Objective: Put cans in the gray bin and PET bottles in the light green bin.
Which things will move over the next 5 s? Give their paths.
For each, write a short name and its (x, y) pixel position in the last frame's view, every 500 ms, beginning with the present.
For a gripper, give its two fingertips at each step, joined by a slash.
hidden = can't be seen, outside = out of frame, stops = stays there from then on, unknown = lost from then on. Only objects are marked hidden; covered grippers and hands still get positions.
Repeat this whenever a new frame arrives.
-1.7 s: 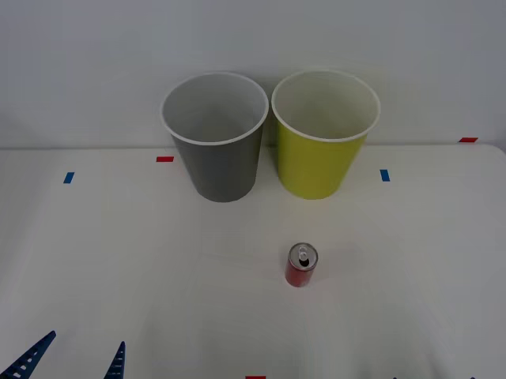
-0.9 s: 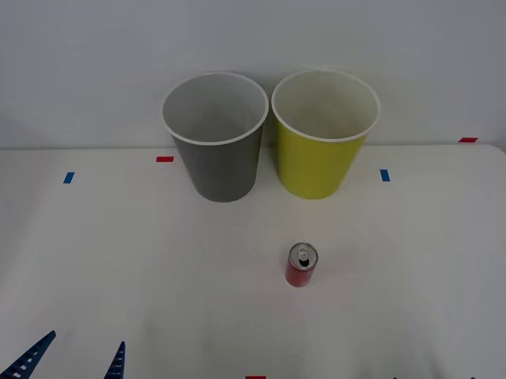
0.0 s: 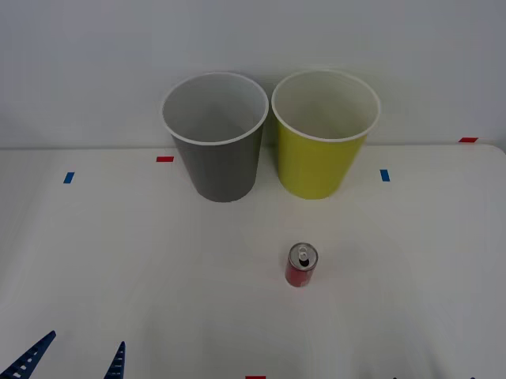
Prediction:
red soda can: (301, 265) (301, 265) (301, 265) (301, 265) (301, 265) (301, 265) (301, 265) (301, 265) (304, 264) (308, 262) (307, 242)
robot's right gripper: outside outside (399, 375)/(471, 372) (373, 364)/(439, 353) (335, 329)/(392, 313) (310, 310)/(364, 292) (286, 281)/(336, 263) (276, 264)/(324, 245) (286, 257)/(313, 246) (299, 250)/(301, 249) (302, 237)/(304, 236)

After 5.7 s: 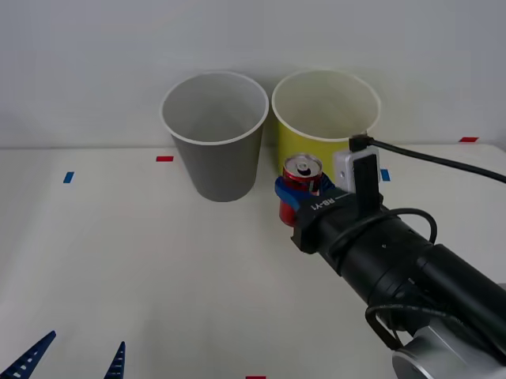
red soda can: (300, 190) (276, 127) (238, 84) (228, 73) (219, 62) (213, 55) hidden hidden hidden hidden hidden
robot's right gripper: (289, 176)/(292, 175) (264, 107)/(266, 106) (223, 66)/(226, 65) (206, 48)/(209, 48) (202, 44)/(204, 43) (197, 39)/(203, 37) (173, 41)/(224, 26) (207, 50)/(267, 33) (288, 82)/(353, 65) (386, 156)/(453, 148) (418, 183)/(485, 189)

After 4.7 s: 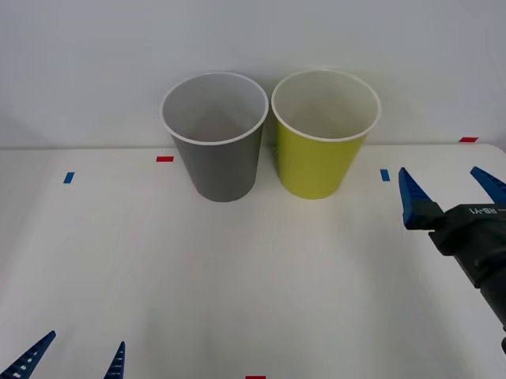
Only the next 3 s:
robot's right gripper: (405, 170)/(472, 169) (417, 182)/(484, 187) (407, 208)/(466, 214) (400, 273)/(461, 275) (398, 327)/(465, 332) (393, 334)/(461, 338) (393, 336)/(461, 340)

